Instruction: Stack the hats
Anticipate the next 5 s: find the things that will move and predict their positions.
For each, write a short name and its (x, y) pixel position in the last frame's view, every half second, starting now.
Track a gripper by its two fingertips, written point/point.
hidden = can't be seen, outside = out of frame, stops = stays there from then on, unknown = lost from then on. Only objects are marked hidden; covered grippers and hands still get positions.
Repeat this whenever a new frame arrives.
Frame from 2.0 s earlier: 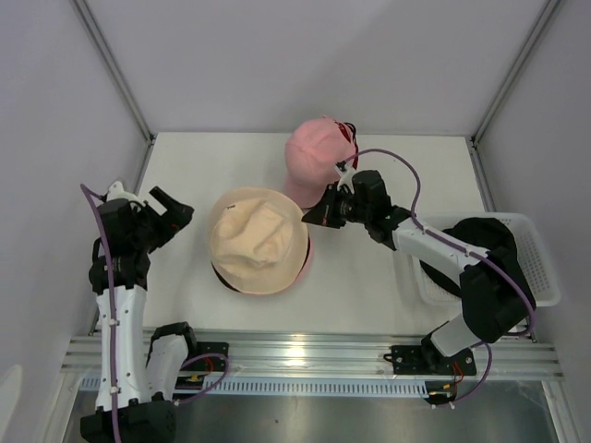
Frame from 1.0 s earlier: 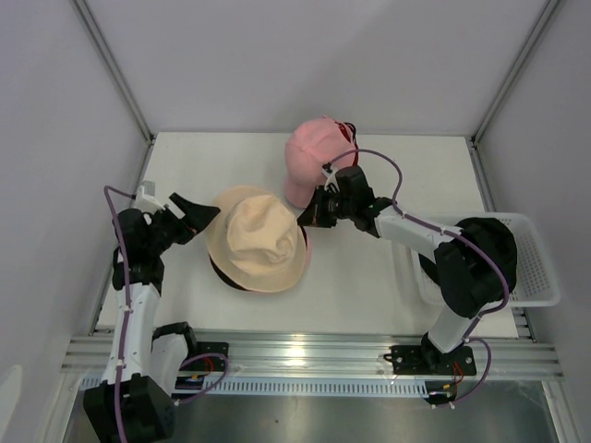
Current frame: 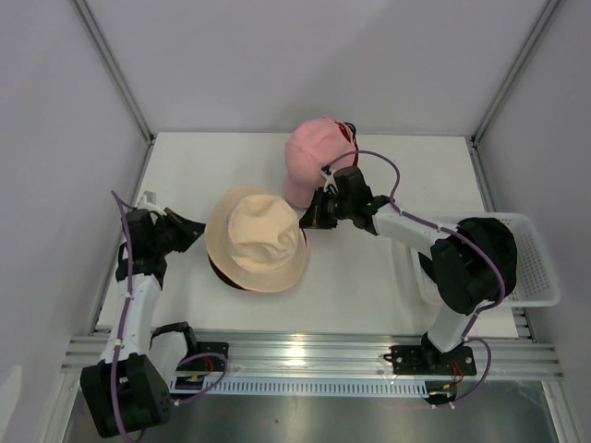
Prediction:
robot's left gripper: (206, 226)/(206, 226) (193, 236)/(205, 223) (205, 228)/(218, 220) (220, 229)/(221, 228) (211, 232)/(211, 232) (212, 246)/(212, 246) (206, 248)/(207, 247) (188, 233)/(196, 223) (200, 229)/(209, 217) (207, 231)/(207, 231) (200, 246)/(200, 246)
robot's right gripper: (299, 225)/(299, 225) (302, 228)/(302, 228) (302, 228)/(302, 228) (302, 228)/(302, 228) (301, 227)/(301, 227) (300, 230)/(300, 230) (300, 231)/(300, 231) (293, 215)/(294, 215) (277, 220)/(284, 219) (276, 221)/(286, 218) (279, 214)/(299, 209)

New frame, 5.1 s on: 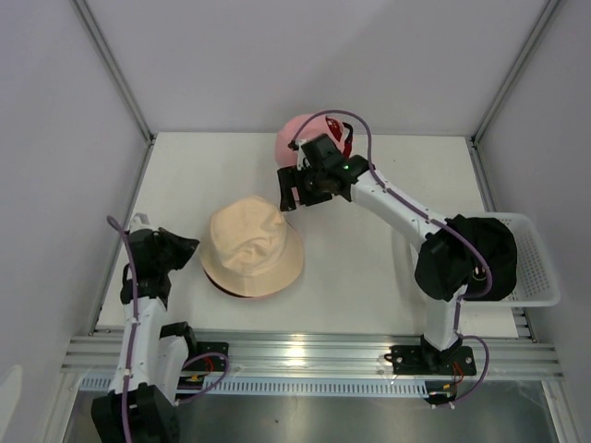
black smiley bucket hat: (467, 259) (467, 259) (467, 259) (467, 259) (466, 258) (395, 192) (314, 168) (258, 186) (247, 216) (252, 228) (255, 229)
robot's left gripper: (196, 241)/(196, 241) (153, 212)/(179, 192) (178, 211)/(210, 201) (178, 212)/(211, 204) (175, 214)/(208, 205) (172, 212)/(205, 202) (156, 216)/(190, 203) (146, 226)/(179, 209) (137, 236)/(168, 215) (169, 231)/(193, 210) (199, 207)/(218, 198)
robot's right gripper: (282, 208)/(306, 202) (398, 148)/(432, 154) (464, 241)/(485, 269) (440, 222)/(463, 241) (461, 232)/(461, 232) (439, 145)/(439, 145) (303, 153)/(303, 153) (254, 166)/(254, 166) (235, 202)/(235, 202) (244, 237)/(244, 237) (250, 226)/(250, 226)

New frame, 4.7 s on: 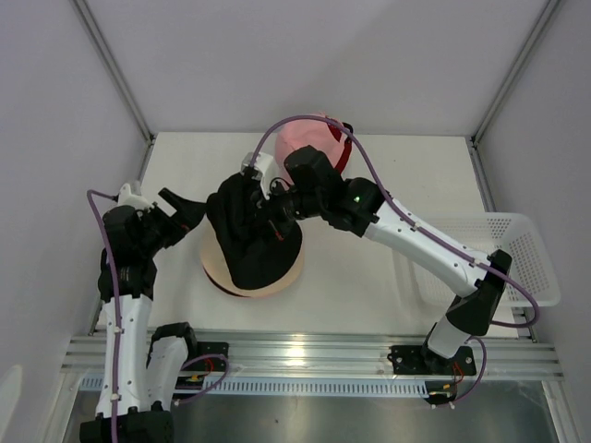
black smiley bucket hat: (253, 232) (255, 229) (252, 229) (242, 224) (243, 226) (243, 230) (243, 231) (242, 231) (244, 236) (247, 248) (246, 248)
robot's left gripper: (185, 222)/(205, 205) (205, 206)/(222, 199) (215, 206)/(215, 206) (192, 210)/(192, 210) (199, 223)/(199, 223) (197, 229)/(197, 229) (198, 230)/(198, 230) (199, 232)/(199, 232) (198, 239)/(198, 239) (202, 253)/(202, 253) (203, 255)/(203, 254)
robot's right gripper: (249, 233)/(249, 233) (250, 226)/(250, 226) (250, 226)/(250, 226) (250, 229)/(256, 220) (304, 190)/(327, 184) (301, 211)/(316, 220) (286, 217)/(299, 227) (284, 224)/(292, 232) (294, 223)/(294, 223) (299, 236)/(299, 236) (293, 234)/(293, 234)

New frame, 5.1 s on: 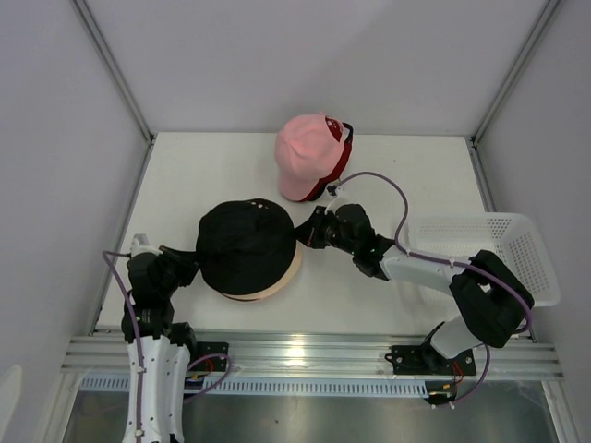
beige bucket hat: (250, 249) (250, 243) (249, 242) (244, 246) (234, 255) (234, 255) (234, 255) (234, 255) (234, 253) (232, 250) (230, 248)
black smiley bucket hat: (246, 247) (248, 240) (248, 238) (243, 243) (234, 252) (234, 251) (234, 251) (233, 251) (234, 248) (231, 243) (227, 240)
plain black bucket hat: (250, 252) (250, 246) (249, 245) (244, 249) (234, 258) (234, 258) (234, 258) (234, 258) (234, 256) (233, 252) (231, 251)
pink bucket hat: (251, 253) (251, 247) (250, 246) (245, 251) (235, 259) (235, 259) (235, 259) (235, 259) (235, 258) stops
robot's left gripper: (203, 254)/(203, 254) (181, 255)/(198, 235) (162, 230)/(179, 207) (181, 229)/(193, 215) (179, 237)/(192, 221) (177, 235)/(187, 218) (181, 243)/(190, 225) (181, 242)/(190, 224) (180, 243)/(190, 225) (178, 240)/(185, 224) (178, 241)/(185, 225)
robot's right gripper: (293, 232)/(293, 232) (290, 219)/(291, 219) (272, 196)/(274, 195) (250, 202)/(252, 201) (263, 175)/(280, 171) (301, 208)/(316, 212) (287, 243)/(298, 249) (275, 257)/(283, 264) (276, 259)/(276, 259) (276, 238)/(276, 238) (269, 233)/(269, 233)

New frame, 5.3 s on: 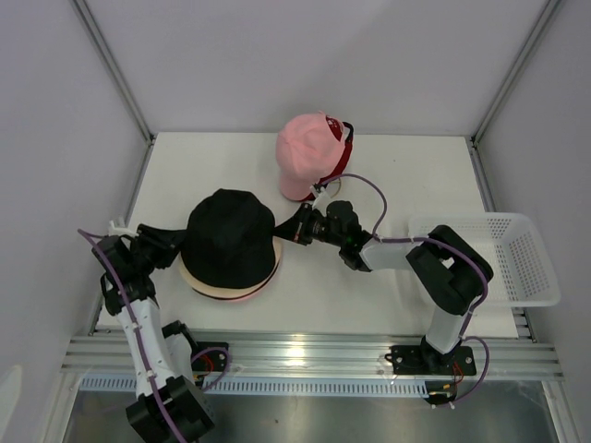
beige bucket hat: (231, 248) (232, 248) (232, 246) (235, 241) (235, 244) (235, 248) (235, 249) (234, 249) (234, 249) (215, 235) (207, 227)
black smiley bucket hat: (227, 240) (230, 240) (231, 238) (233, 232) (233, 236) (234, 241) (235, 244) (234, 244) (234, 244) (215, 229) (208, 222)
plain black bucket hat: (232, 251) (233, 251) (233, 249) (235, 245) (235, 247) (235, 251) (235, 252) (234, 252) (234, 252) (215, 238) (208, 230)
pink bucket hat: (234, 254) (234, 254) (235, 252) (235, 247) (235, 249) (236, 254) (236, 255) (235, 255) (235, 255) (216, 240) (209, 233)
robot's left gripper: (183, 239)/(187, 231) (189, 241)/(189, 241) (191, 245)/(191, 245) (195, 250)/(195, 250) (195, 252)/(195, 252) (182, 243)/(182, 243) (182, 242)/(182, 242) (147, 224)/(167, 204) (146, 219)/(171, 202) (149, 219)/(173, 202) (143, 210)/(168, 192)
robot's right gripper: (271, 232)/(271, 232) (270, 232)/(270, 232) (268, 230)/(268, 230) (265, 215)/(265, 215) (268, 225)/(268, 225) (282, 233)/(282, 233) (284, 242)/(284, 242) (281, 204)/(303, 196) (276, 242)/(286, 211) (244, 254)/(259, 227) (231, 231)/(254, 208)

